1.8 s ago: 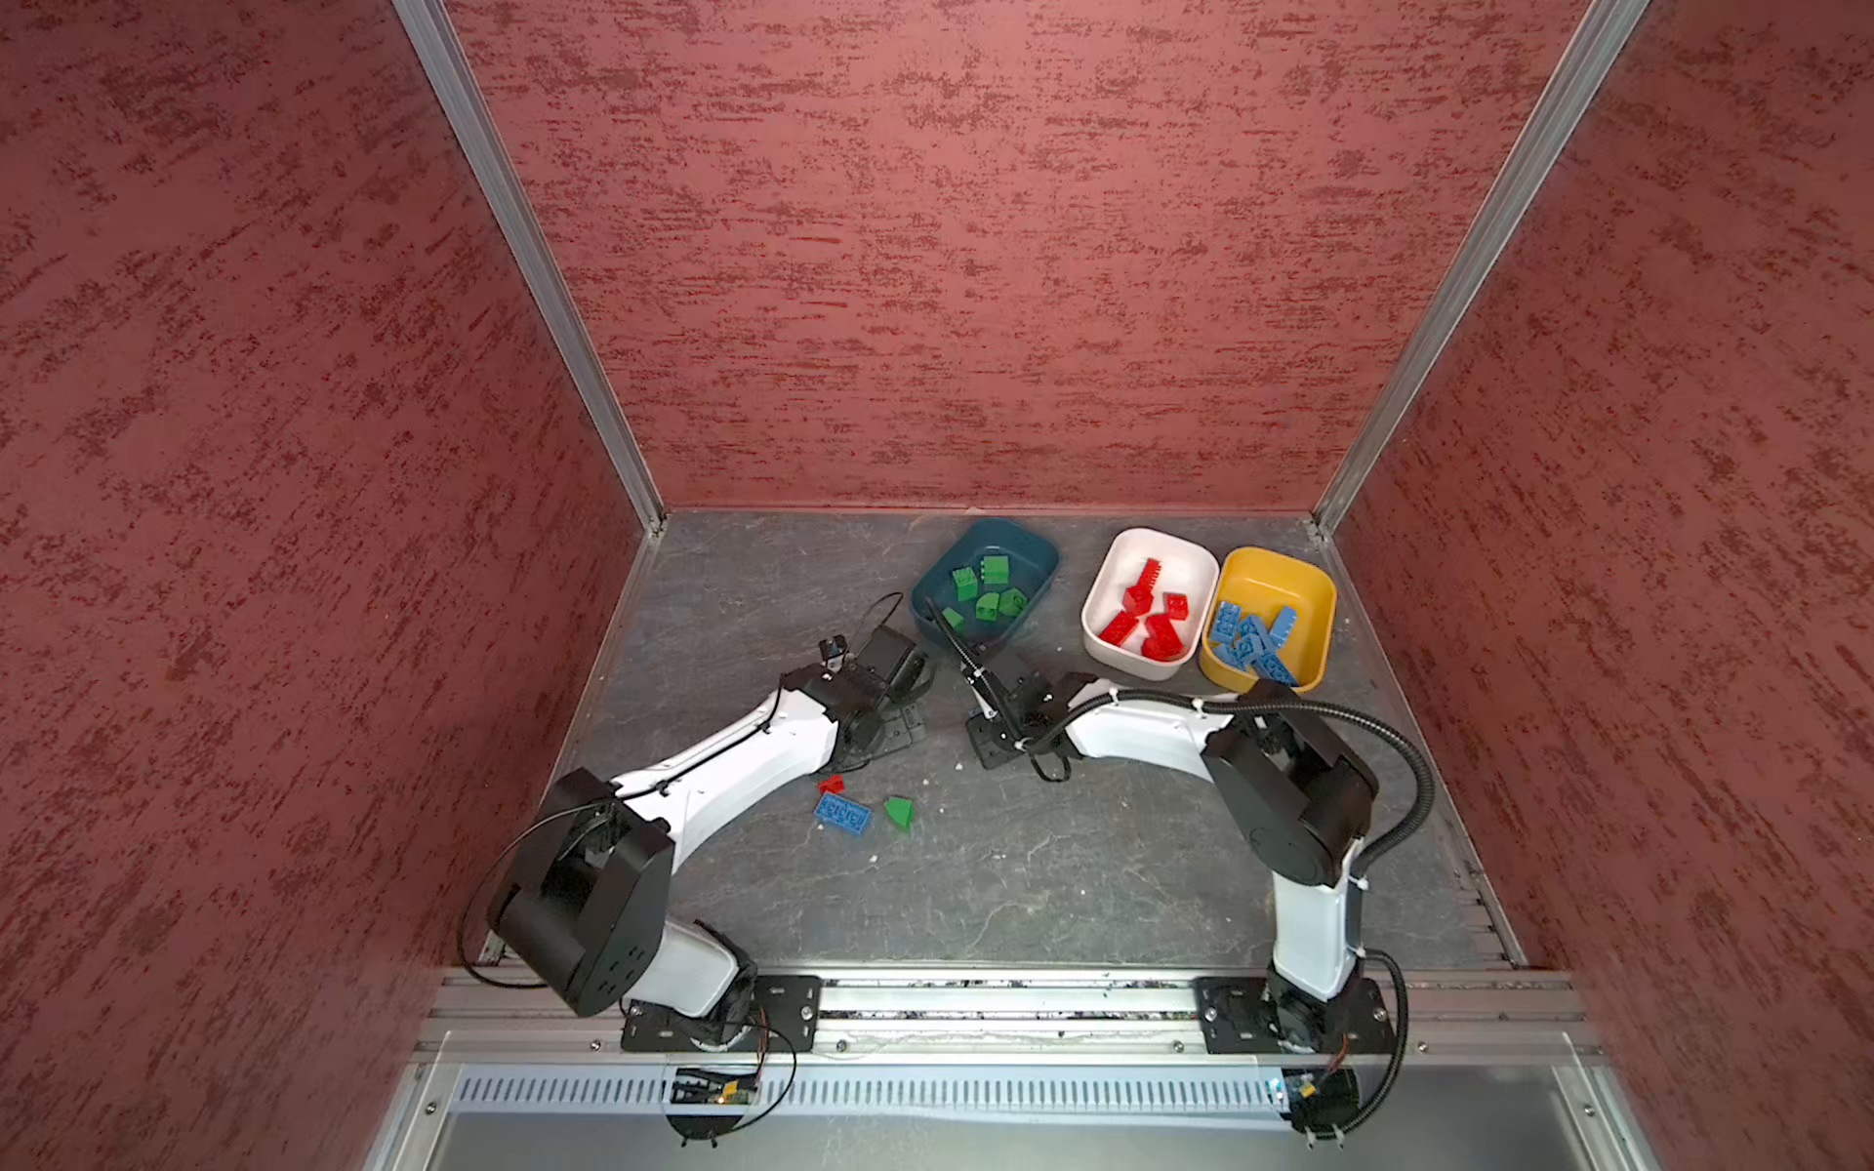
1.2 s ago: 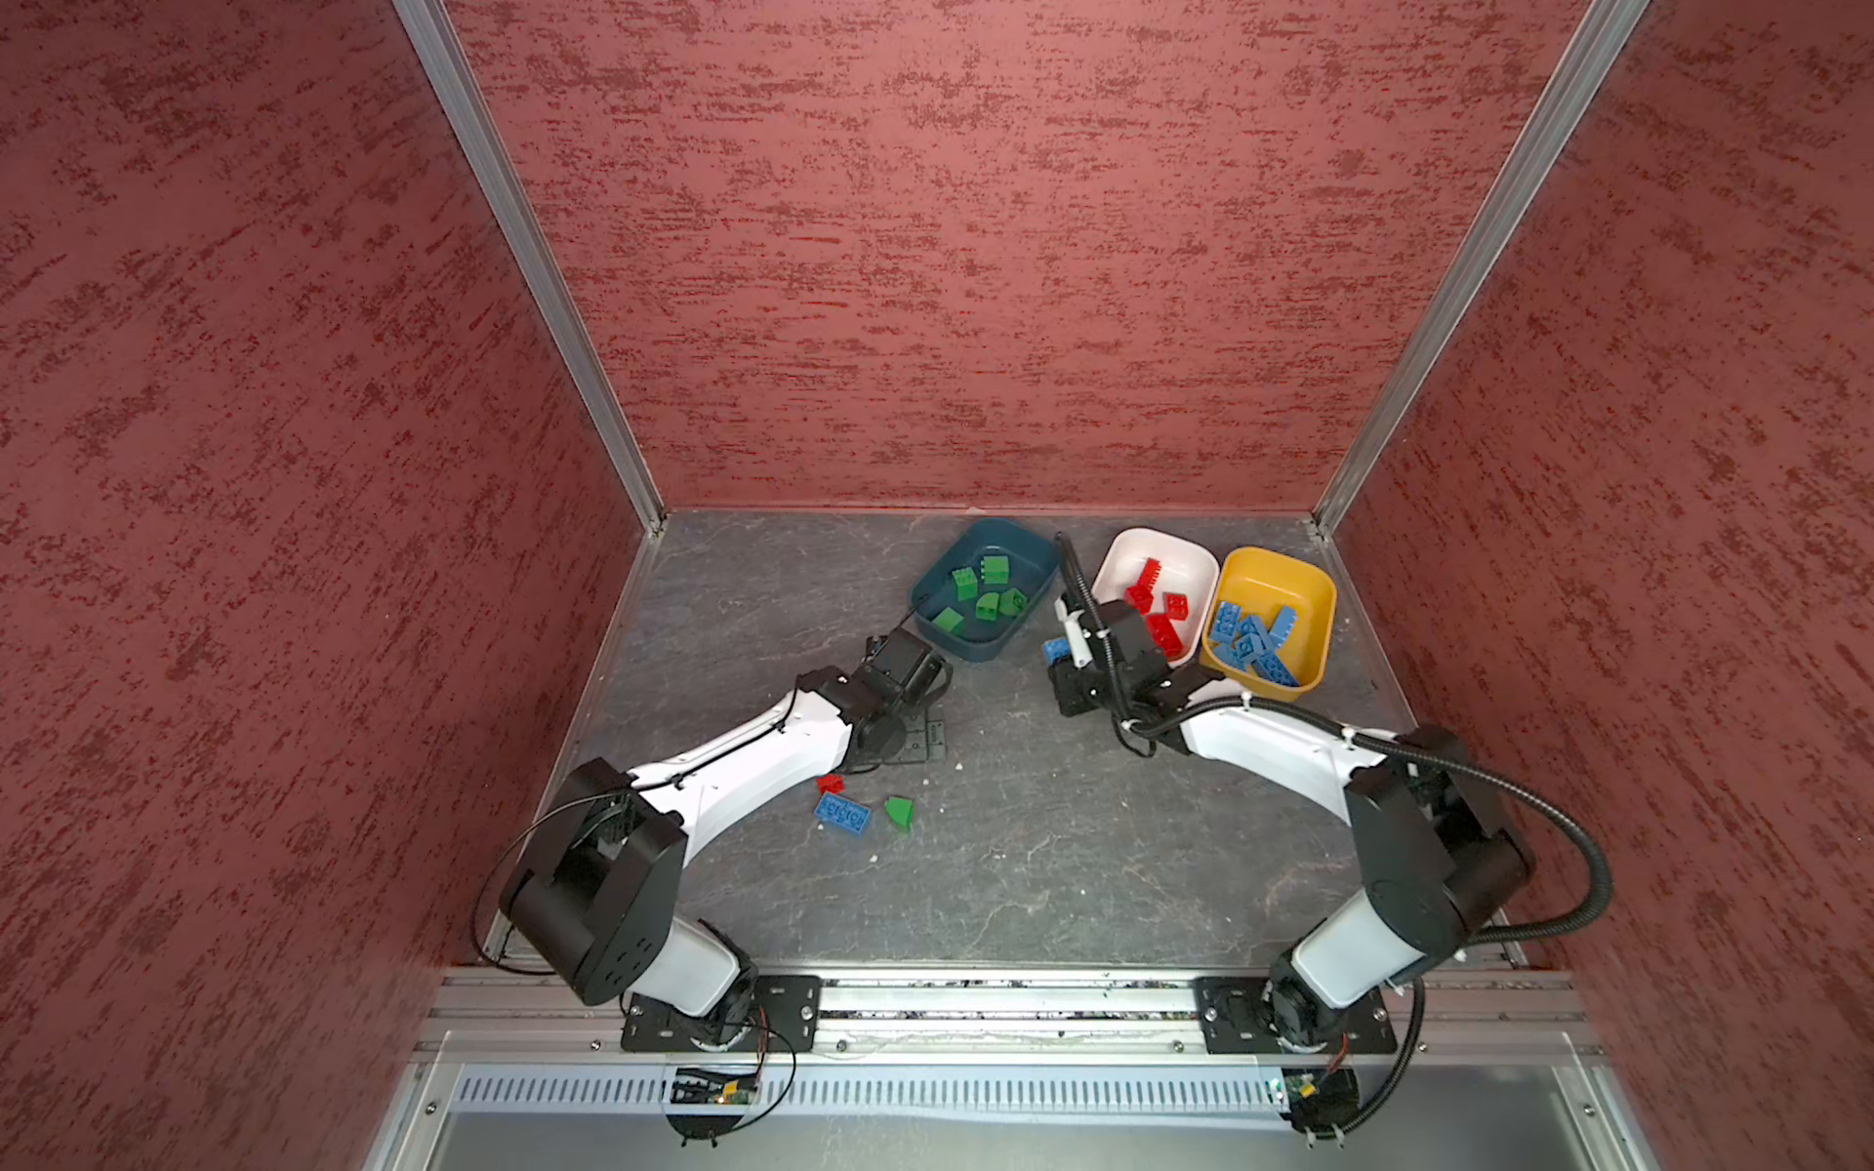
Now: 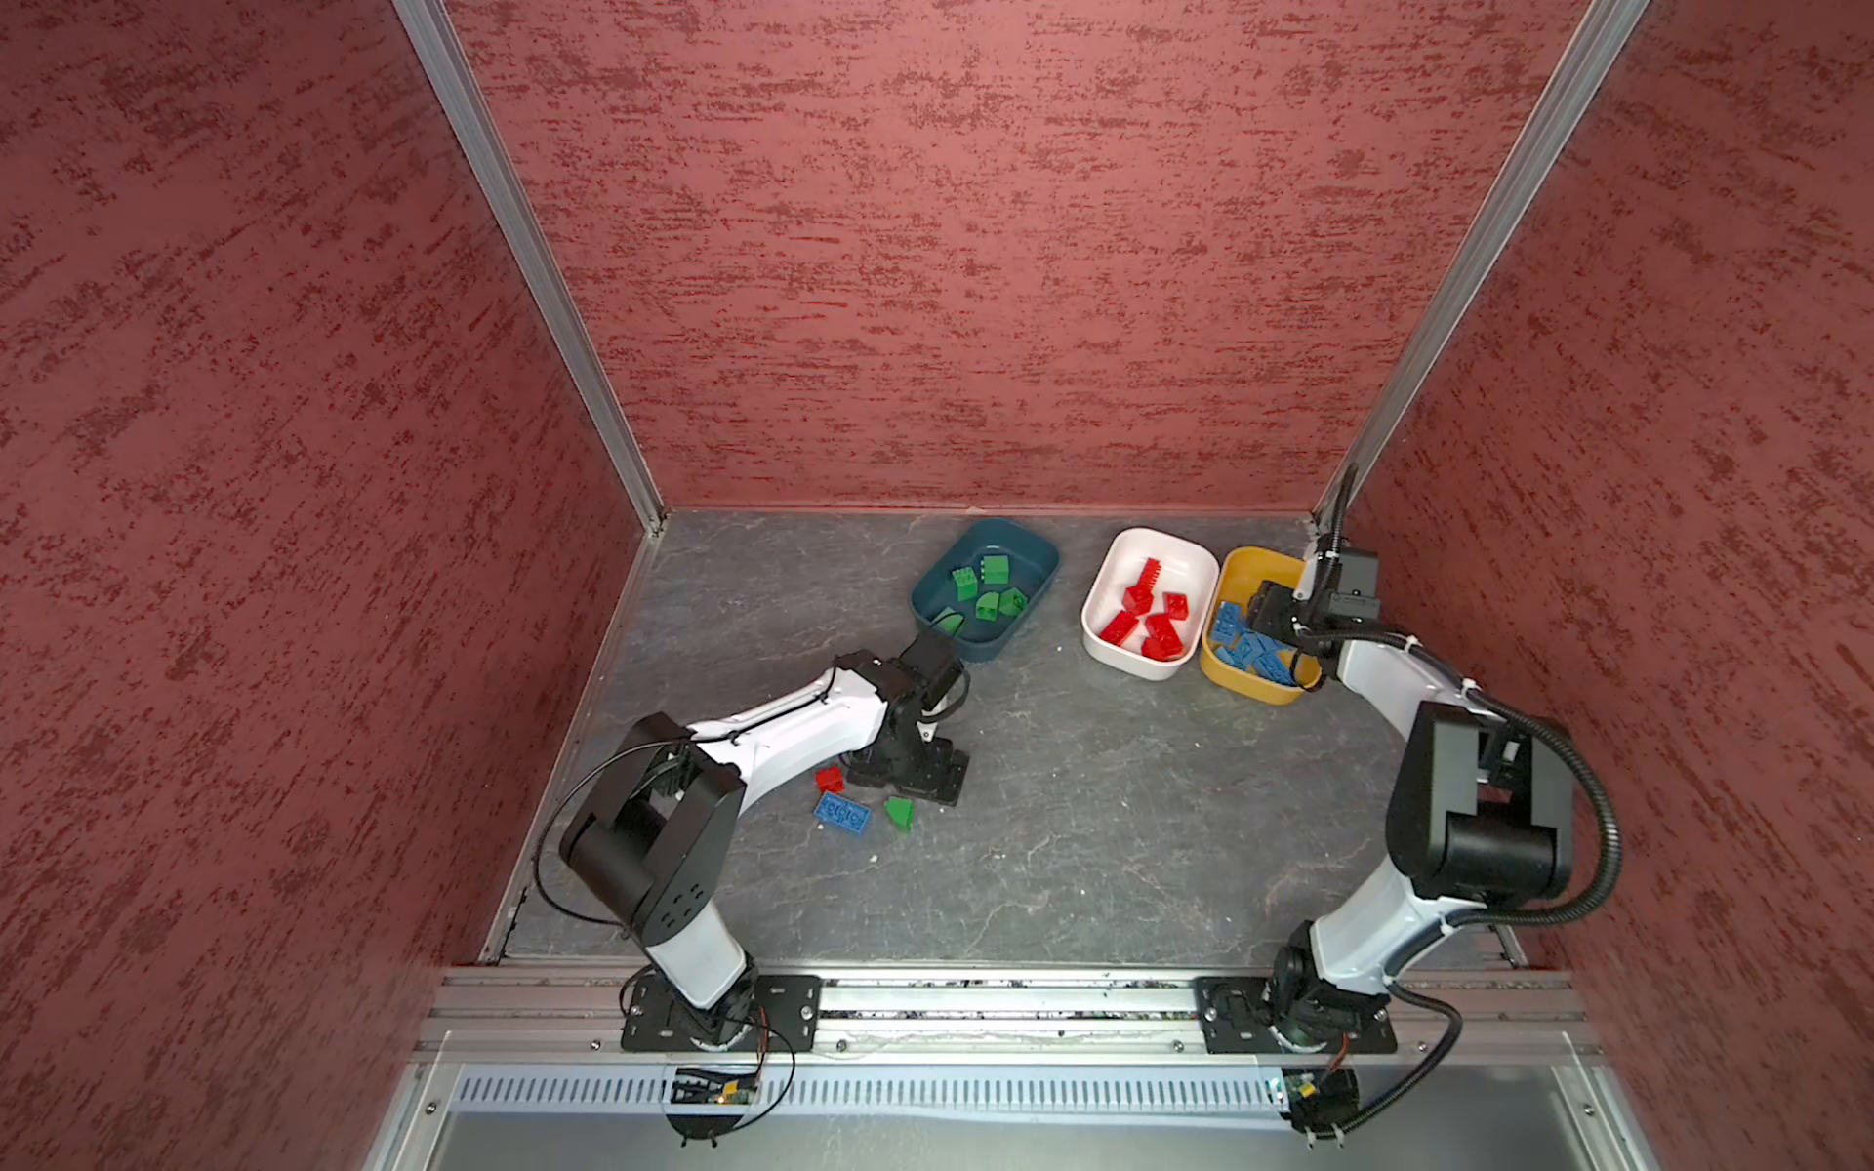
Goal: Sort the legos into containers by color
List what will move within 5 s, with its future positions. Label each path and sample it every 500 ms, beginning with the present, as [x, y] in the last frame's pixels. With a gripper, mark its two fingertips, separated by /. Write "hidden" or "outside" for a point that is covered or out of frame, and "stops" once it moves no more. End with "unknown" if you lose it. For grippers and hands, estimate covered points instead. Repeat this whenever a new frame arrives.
green lego brick: [899, 811] [899, 811] [923, 785] [947, 760] hidden hidden [978, 626] stops
robot's left gripper: [889, 786]/[954, 801] [888, 797]/[939, 812] [895, 813]/[922, 821] [925, 756]/[947, 761] [973, 602]/[994, 601] [966, 574]/[993, 572] [920, 578]/[987, 576] [831, 688]/[902, 681] [797, 785]/[863, 767] [820, 793]/[855, 787] [839, 764]/[862, 763]
robot's right gripper: [1251, 602]/[1295, 618] [1244, 589]/[1307, 613] [1244, 587]/[1306, 612] [1244, 585]/[1306, 610] [1238, 586]/[1298, 612] [1227, 586]/[1287, 610] [1183, 588]/[1245, 602] [1129, 585]/[1191, 585] stops

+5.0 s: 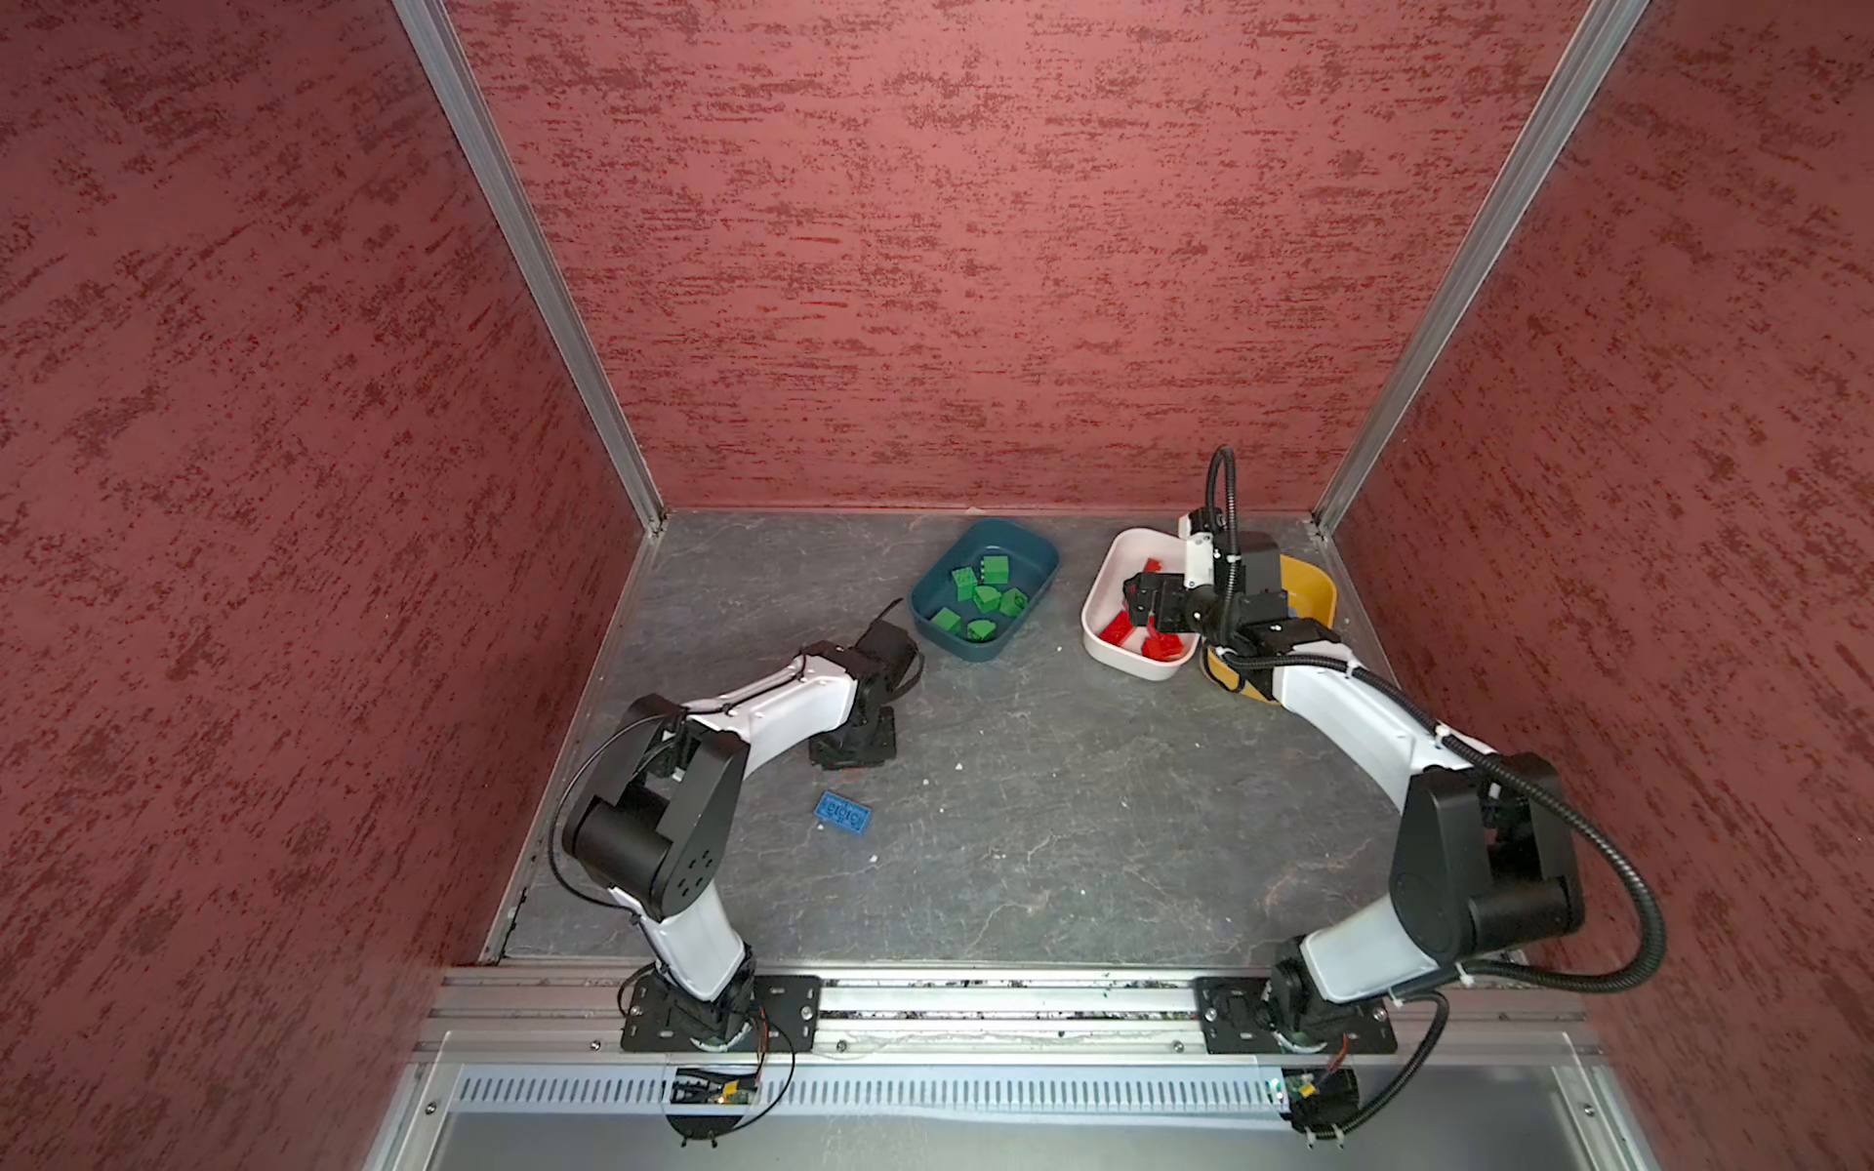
long blue lego brick: [843, 814] [843, 814] [843, 814] [843, 814] [843, 814] [843, 814] [843, 814] [843, 814] [843, 815] [851, 818] [1001, 697]
robot's left gripper: [842, 761]/[864, 759] [953, 681]/[975, 681] [1072, 632]/[1092, 631] [1115, 601]/[1153, 597] [999, 586]/[1064, 578] [812, 658]/[878, 628] [692, 732]/[753, 677] [663, 790]/[721, 726] [663, 795]/[720, 731] [677, 789]/[734, 727] [785, 722]/[847, 681]
robot's right gripper: [1126, 586]/[1189, 586] [1152, 584]/[1217, 594] [1189, 576]/[1256, 602] [1173, 584]/[1239, 605] [1079, 629]/[1135, 619] [957, 698]/[1002, 660] [870, 792]/[896, 730] [840, 845]/[848, 788] [839, 831]/[844, 791] [858, 826]/[861, 802] [973, 690]/[987, 672]

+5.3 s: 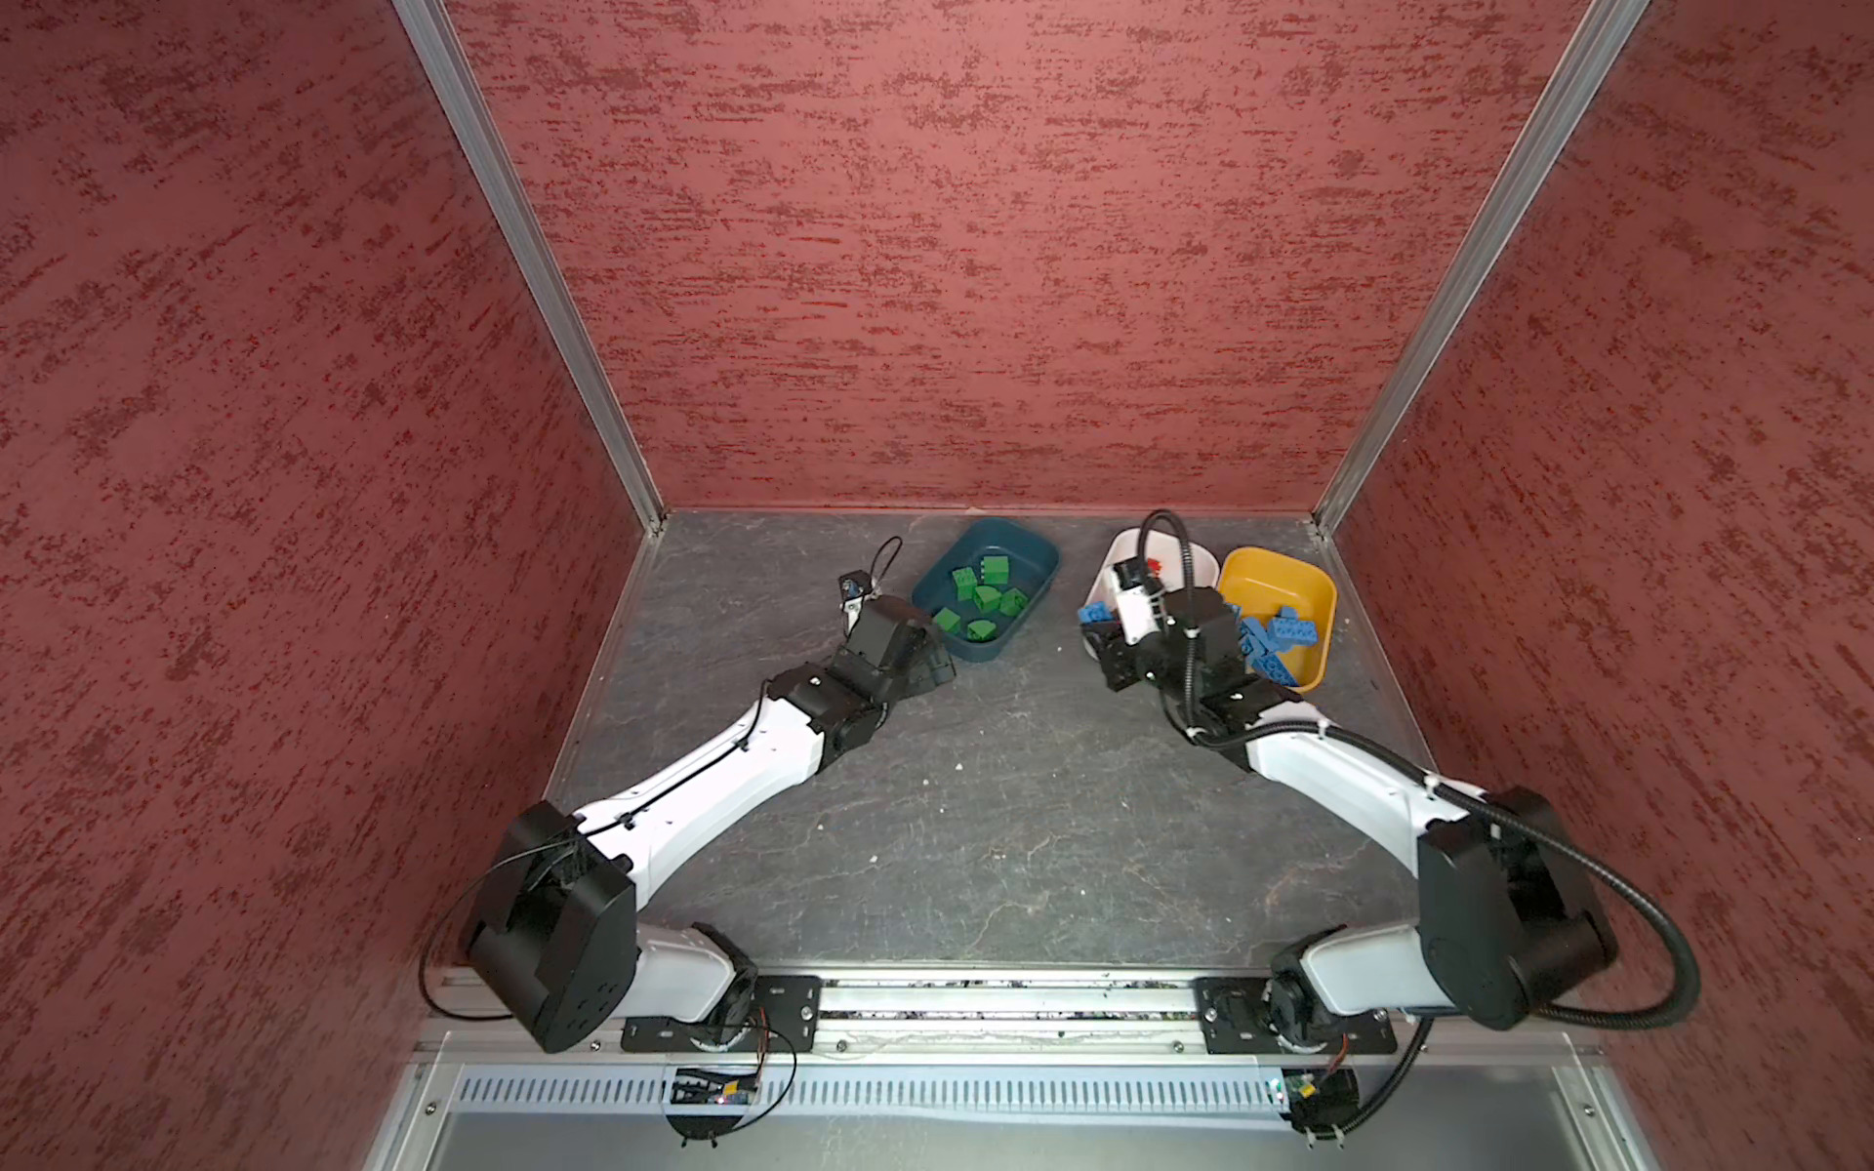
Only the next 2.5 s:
long blue lego brick: [1098, 612] hidden hidden [1253, 594] stops
robot's left gripper: [866, 663]/[936, 642] [858, 640]/[928, 620] [792, 654]/[861, 623] [662, 693]/[734, 652] [686, 686]/[756, 661] [720, 668]/[788, 656]
robot's right gripper: [1084, 628]/[1103, 620] [1252, 592]/[1273, 597] [1247, 572]/[1295, 584] [1277, 598]/[1346, 623] [1264, 637]/[1330, 662] [1213, 666]/[1278, 672]

